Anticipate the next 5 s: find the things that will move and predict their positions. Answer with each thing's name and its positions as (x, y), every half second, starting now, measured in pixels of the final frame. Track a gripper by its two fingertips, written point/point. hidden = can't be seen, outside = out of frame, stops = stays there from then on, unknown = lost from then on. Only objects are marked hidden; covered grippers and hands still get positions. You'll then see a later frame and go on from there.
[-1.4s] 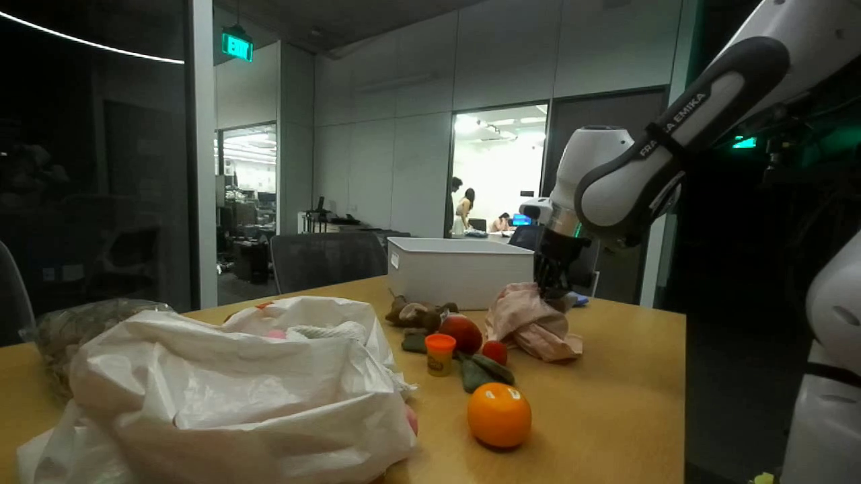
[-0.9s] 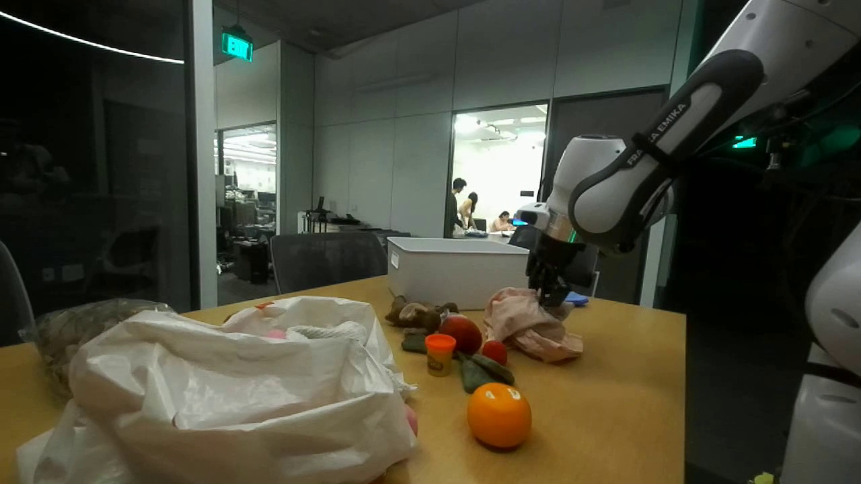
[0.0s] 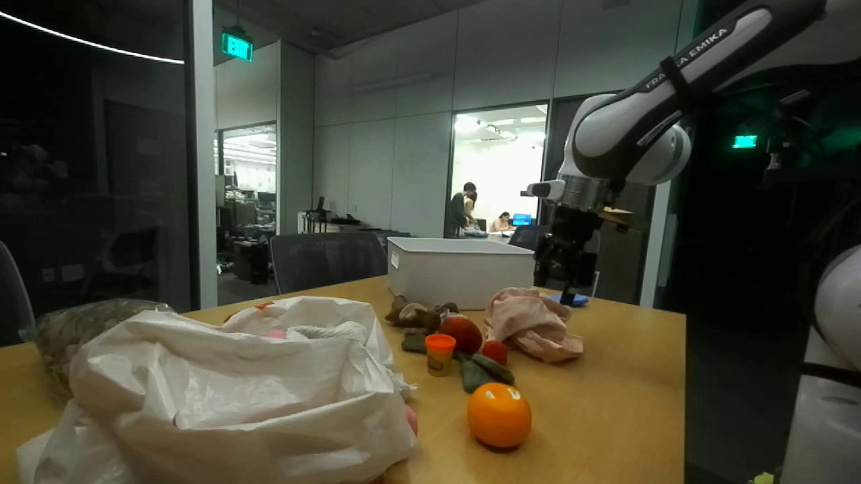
pale pink cloth: (533, 325) (533, 326) (533, 329) (535, 332) (537, 335) (538, 331) (530, 317) (483, 307) (436, 297) (397, 303) (391, 371)
gripper: (541, 286)/(566, 304) (526, 293)/(547, 313) (517, 314)/(538, 336) (519, 332)/(540, 353) (522, 342)/(535, 355) (529, 346)/(531, 347) (525, 321)/(525, 321) (485, 281)/(486, 283) (433, 281)/(434, 283) (393, 303)/(395, 306) (392, 373)/(396, 377)

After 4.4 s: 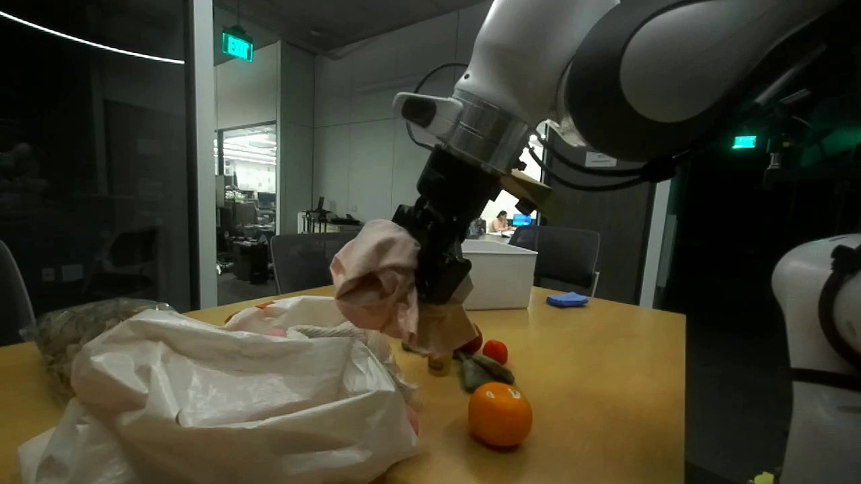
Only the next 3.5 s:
pale pink cloth: (398, 289) (392, 358) (359, 388) (327, 348) (304, 340) (299, 344) (300, 348) (301, 352)
gripper: (397, 296)/(399, 299) (390, 355)/(393, 359) (374, 410)/(378, 415) (323, 355)/(326, 361) (291, 330)/(294, 335) (279, 412)/(281, 417) (278, 405)/(284, 423) (317, 318)/(324, 361)

